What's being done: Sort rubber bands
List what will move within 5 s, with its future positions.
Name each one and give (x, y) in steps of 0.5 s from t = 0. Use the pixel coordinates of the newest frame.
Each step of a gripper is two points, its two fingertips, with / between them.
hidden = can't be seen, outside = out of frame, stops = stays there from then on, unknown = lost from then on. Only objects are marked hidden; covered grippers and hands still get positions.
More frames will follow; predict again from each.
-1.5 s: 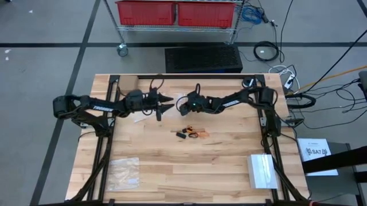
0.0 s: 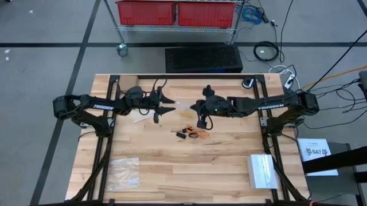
clear zip bag with yellow rubber bands: (186, 110) (186, 111) (186, 111) (186, 113) (186, 115) (187, 115) (187, 115) (189, 113) (189, 115) stops
robot's left gripper: (176, 103)/(176, 109) (176, 107)/(176, 108) (176, 107)/(176, 107) (177, 110)/(177, 110) (177, 110)/(177, 110) (177, 110)/(177, 110) (177, 109)/(177, 109) (177, 107)/(177, 107) (184, 106)/(184, 112) (188, 108)/(188, 110) (187, 108)/(187, 109)
robot's right gripper: (191, 107)/(191, 107) (190, 109)/(190, 109) (186, 109)/(187, 105) (179, 111)/(180, 106) (176, 111)/(176, 109) (181, 110)/(181, 110) (190, 110)/(190, 109) (197, 108)/(197, 107) (194, 111)/(194, 110) stops

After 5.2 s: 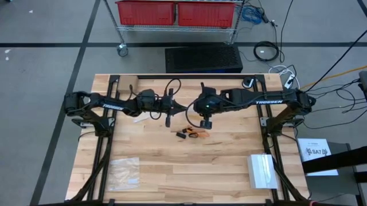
clear zip bag with yellow rubber bands: (192, 115) (194, 115) (195, 115) (195, 114) (196, 114) (196, 114) (196, 114) (196, 114) (195, 113) (208, 113) (224, 122)
robot's left gripper: (187, 109)/(187, 109) (187, 109)/(187, 109) (187, 109)/(187, 109) (187, 109)/(187, 109) (187, 109)/(187, 109) (187, 109)/(187, 109) (187, 109)/(187, 109) (187, 110)/(187, 110) (187, 109)/(187, 109) (187, 106)/(187, 109) (186, 100)/(186, 104)
robot's right gripper: (197, 111)/(197, 110) (204, 112)/(204, 112) (209, 113)/(209, 113) (211, 117)/(212, 110) (209, 113)/(209, 109) (211, 111)/(211, 111) (212, 109)/(213, 106) (200, 110)/(201, 104) (198, 107)/(198, 106) (212, 108)/(212, 108) (227, 124)/(227, 124)

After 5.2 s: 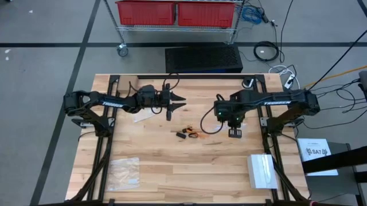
clear zip bag with yellow rubber bands: (231, 125) (235, 126) (238, 124) (238, 124) (237, 125) (235, 126) stops
clear zip bag: (143, 109) (143, 109) (143, 109) (143, 109) (143, 109) (143, 109) (143, 109) (144, 109) (151, 108) (165, 109) (167, 108)
robot's left gripper: (185, 100)/(186, 104) (185, 100)/(185, 105) (185, 99)/(185, 103) (184, 101)/(184, 105) (184, 102)/(184, 104) (184, 102)/(184, 104) (168, 106)/(169, 108) (152, 107)/(153, 109) (168, 112)/(169, 113) (180, 108)/(180, 108) (162, 106)/(162, 107)
robot's right gripper: (231, 126)/(231, 126) (237, 119)/(237, 119) (235, 112)/(237, 108) (234, 116)/(234, 116) (237, 125)/(237, 125) (235, 129)/(235, 129) (216, 122)/(216, 121) (208, 120)/(208, 120) (207, 120)/(207, 120) (199, 122)/(199, 121) (177, 123)/(177, 118)

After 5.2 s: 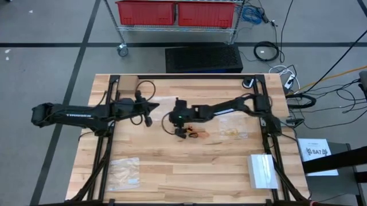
clear zip bag: (167, 108) (167, 108) (175, 109) (182, 112) (183, 117) stops
robot's left gripper: (159, 105)/(159, 105) (158, 104)/(158, 104) (160, 99)/(160, 99) (163, 105)/(163, 109) (170, 107)/(170, 113) (170, 110)/(170, 112) (171, 111)/(171, 111) stops
robot's right gripper: (171, 121)/(171, 116) (168, 119)/(168, 117) (174, 114)/(174, 114) (188, 106)/(188, 106) (188, 111)/(188, 111) (187, 110)/(187, 110) (187, 110)/(187, 110) (178, 113)/(178, 108) (173, 109)/(173, 104) (173, 110)/(173, 108) (177, 109)/(177, 109)

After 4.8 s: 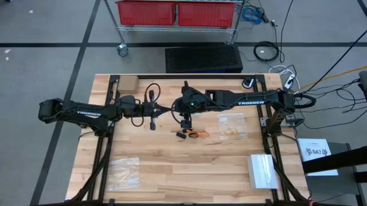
robot's right gripper: (174, 109)/(174, 109) (183, 109)/(184, 109) (194, 112)/(194, 111) (201, 113)/(201, 113) (200, 117)/(201, 111) (187, 113)/(187, 110) (184, 109)/(184, 109) (182, 110)/(182, 110) (183, 111)/(183, 111) (174, 112)/(175, 110) (173, 112)/(174, 109)

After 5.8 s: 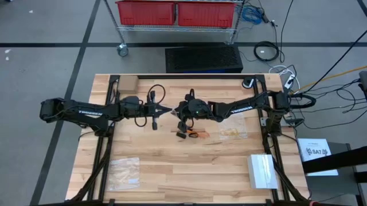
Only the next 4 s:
black rubber band: (193, 135) (193, 135) (193, 135) (193, 135) (193, 135) (194, 133) (192, 124) hidden hidden
robot's right gripper: (172, 113)/(172, 111) (174, 113)/(176, 106) (183, 114)/(184, 106) (197, 136)/(197, 128) (196, 139)/(196, 132) (195, 136)/(195, 136) (194, 116)/(194, 116) (191, 111)/(191, 111) (185, 113)/(185, 112)

